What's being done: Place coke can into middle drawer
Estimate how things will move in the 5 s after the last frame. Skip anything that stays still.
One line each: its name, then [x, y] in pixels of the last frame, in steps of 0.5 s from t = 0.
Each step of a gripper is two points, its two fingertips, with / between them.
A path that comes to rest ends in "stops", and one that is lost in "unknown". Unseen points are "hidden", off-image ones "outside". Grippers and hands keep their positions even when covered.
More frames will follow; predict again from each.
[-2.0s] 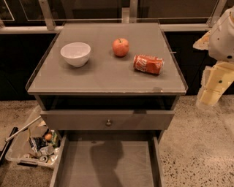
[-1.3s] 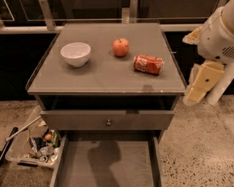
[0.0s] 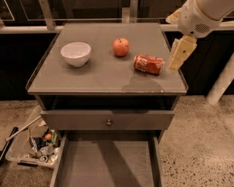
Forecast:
red coke can: [148, 65] [148, 65] [148, 65] [148, 65] [148, 65] [148, 65] [147, 68] [147, 67] [147, 68] [155, 70] [166, 72]
robot gripper: [170, 71]/[166, 20] [161, 68]/[158, 20] [156, 69]/[154, 25] [152, 74]/[150, 34] [150, 80]/[148, 44] [148, 80]/[147, 50] [146, 76]/[145, 60] [146, 75]/[145, 61] [146, 75]/[145, 61] [154, 78]/[152, 61] [165, 81]/[162, 61]

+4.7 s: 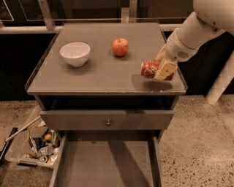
red coke can: [158, 70] [170, 75] [174, 91] [171, 111] [160, 121] [149, 127] [134, 137] [128, 143] [126, 146] [124, 148] [123, 150]
robot gripper: [157, 79]/[155, 61] [168, 85]/[166, 63] [172, 104]/[172, 79] [167, 125]/[170, 100] [156, 134]/[159, 110] [145, 139]/[149, 117] [131, 149]/[134, 128] [124, 154]/[128, 135] [121, 156]/[126, 138] [120, 157]/[124, 140] [118, 159]/[124, 142]

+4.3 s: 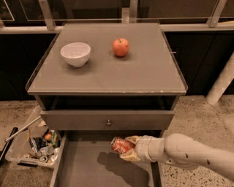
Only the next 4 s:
red coke can: [125, 147] [123, 149] [122, 151] [120, 153] [118, 153] stops
robot gripper: [120, 156]/[125, 139] [119, 158]/[124, 141] [118, 160]/[123, 144] [116, 161]/[122, 145] [114, 161]/[119, 146] [113, 162]/[119, 148] [113, 163]/[119, 148] [114, 162]/[120, 147] [112, 170]/[124, 139]

